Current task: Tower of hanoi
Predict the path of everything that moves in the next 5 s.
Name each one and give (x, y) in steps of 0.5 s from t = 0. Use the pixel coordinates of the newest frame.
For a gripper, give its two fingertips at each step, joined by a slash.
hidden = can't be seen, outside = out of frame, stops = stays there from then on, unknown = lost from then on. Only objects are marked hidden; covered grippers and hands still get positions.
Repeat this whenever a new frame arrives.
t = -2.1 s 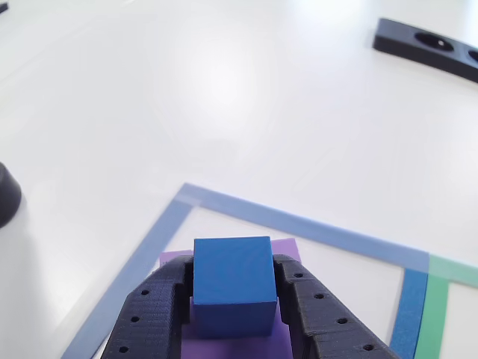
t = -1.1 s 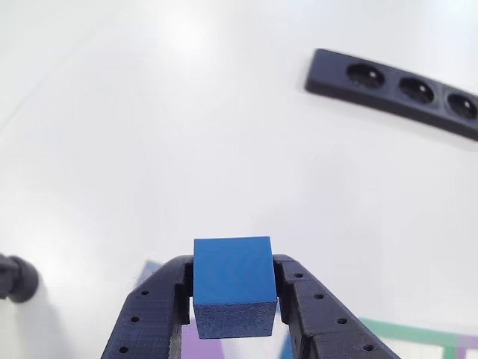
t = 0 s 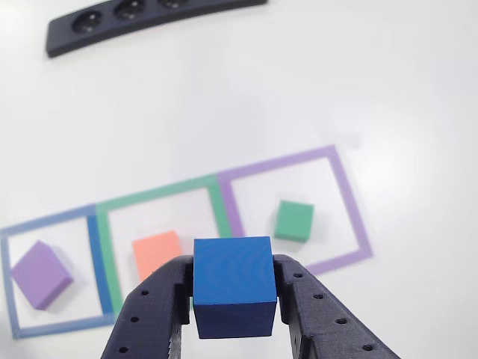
small blue cube: (235, 287) (235, 287) (235, 287) (235, 287) (235, 287) (234, 289) (231, 294) (247, 299) (266, 303) (346, 179) (373, 121)
salmon orange cube: (158, 257) (36, 336) hidden hidden hidden hidden hidden hidden (51, 355) (157, 230) (203, 146)
green cube: (294, 221) (197, 252) (196, 309) (210, 334) (218, 327) (222, 334) (222, 334) (238, 329) (257, 323) (332, 192) (359, 133)
black robot gripper: (188, 259)/(279, 258) (188, 259)/(279, 258) (188, 259)/(279, 258) (188, 259)/(279, 258) (188, 259)/(279, 258) (186, 259)/(278, 258) (178, 258)/(277, 258) (169, 259)/(276, 258) (159, 259)/(276, 258) (233, 261)/(276, 258) (192, 260)/(276, 258)

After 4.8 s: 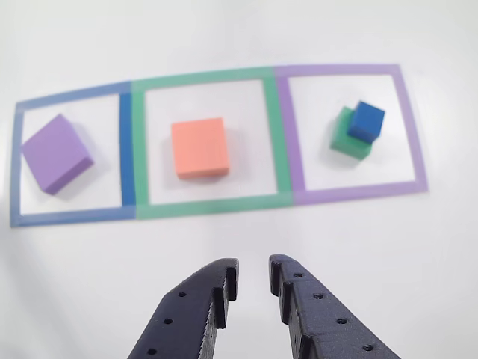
small blue cube: (366, 123) (384, 119) (431, 206) (461, 243) (475, 223) hidden hidden hidden hidden hidden hidden
salmon orange cube: (200, 148) (208, 144) (200, 248) (190, 305) (174, 292) (178, 285) (188, 279) (199, 275) (203, 273) stops
green cube: (353, 133) (368, 132) (409, 224) (441, 269) (463, 251) (469, 244) (474, 243) (476, 247) hidden hidden (459, 267)
black robot gripper: (233, 261)/(276, 258) (131, 260)/(276, 258) (13, 283)/(276, 258) (2, 296)/(276, 258) (0, 299)/(276, 258) (0, 298)/(276, 258) (4, 291)/(276, 258) (39, 274)/(276, 258) (100, 262)/(278, 258) (126, 259)/(279, 258) (126, 259)/(279, 258)

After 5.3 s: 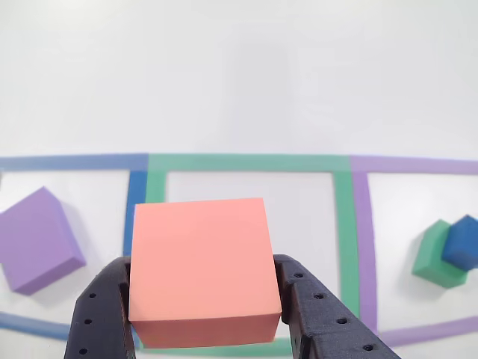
small blue cube: (463, 243) (469, 235) (474, 229) hidden hidden hidden hidden hidden hidden hidden hidden
salmon orange cube: (205, 273) (205, 273) (205, 273) (205, 273) (205, 273) (205, 273) (205, 273) (205, 282) (205, 293) (193, 325) (118, 245)
green cube: (441, 254) (453, 241) (462, 230) hidden hidden hidden hidden hidden hidden hidden hidden
black robot gripper: (126, 259)/(279, 258) (126, 259)/(279, 258) (126, 259)/(279, 258) (126, 259)/(279, 258) (126, 259)/(279, 258) (126, 259)/(279, 258) (126, 259)/(279, 258) (104, 262)/(278, 258) (76, 265)/(276, 258) (87, 266)/(276, 258) (179, 263)/(276, 258)

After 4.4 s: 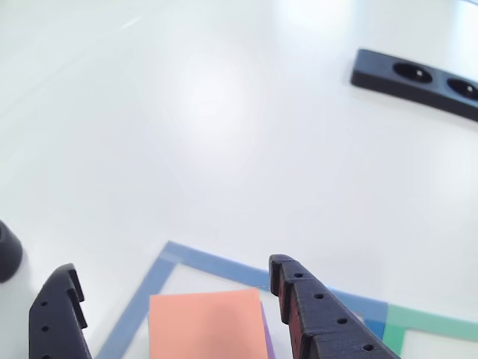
small blue cube: hidden hidden (391, 178) (257, 163) (206, 160) (172, 212) (159, 253) (176, 290) (205, 297) (217, 293) (235, 300)
salmon orange cube: (208, 341) (133, 261) (62, 207) (22, 251) hidden hidden hidden hidden hidden hidden hidden
green cube: hidden hidden (376, 188) (252, 176) (204, 177) (172, 239) (159, 287) (174, 326) (200, 333) (212, 332) (230, 339)
black robot gripper: (69, 266)/(276, 258) (160, 263)/(276, 258) (234, 261)/(276, 258) (217, 260)/(276, 258) (138, 259)/(276, 258) (81, 264)/(276, 258) (81, 264)/(276, 258) (83, 264)/(276, 258) (111, 261)/(276, 258) (146, 258)/(276, 258) (190, 259)/(277, 258)

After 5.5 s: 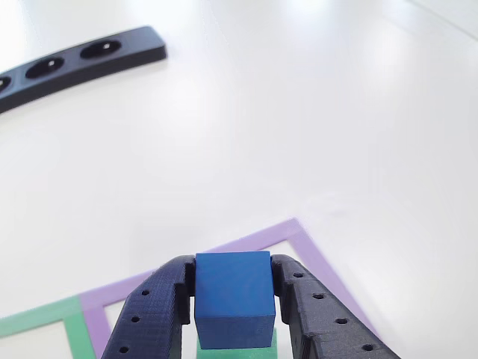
small blue cube: (235, 300) (235, 300) (235, 300) (235, 300) (235, 300) (235, 300) (235, 300) (230, 300) (224, 301) (223, 322) (200, 330)
green cube: (237, 354) (252, 298) (315, 276) (378, 253) (432, 240) (449, 267) (467, 294) hidden hidden (475, 305) (431, 305)
black robot gripper: (190, 259)/(277, 258) (190, 259)/(277, 258) (190, 259)/(277, 258) (190, 259)/(277, 258) (190, 259)/(277, 258) (190, 259)/(277, 258) (190, 259)/(277, 258) (176, 258)/(277, 258) (159, 258)/(276, 258) (102, 262)/(276, 258) (173, 259)/(276, 258)

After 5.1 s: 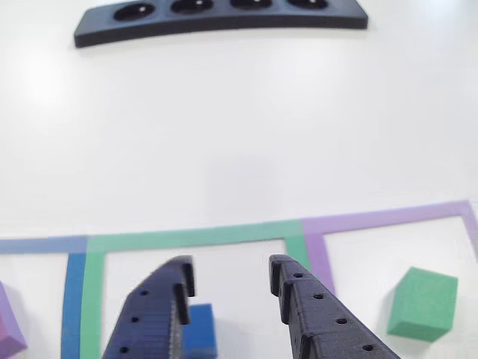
small blue cube: (196, 331) (125, 203) (106, 213) (28, 270) hidden hidden hidden hidden hidden hidden (72, 217)
green cube: (423, 304) (298, 161) (246, 159) (190, 186) (162, 221) (170, 249) (185, 259) (202, 266) (218, 272) stops
black robot gripper: (187, 259)/(276, 258) (233, 261)/(276, 258) (233, 261)/(276, 258) (102, 261)/(276, 258) (58, 268)/(276, 258) (58, 268)/(276, 258) (86, 266)/(277, 258) (121, 262)/(278, 258) (155, 258)/(279, 258) stops

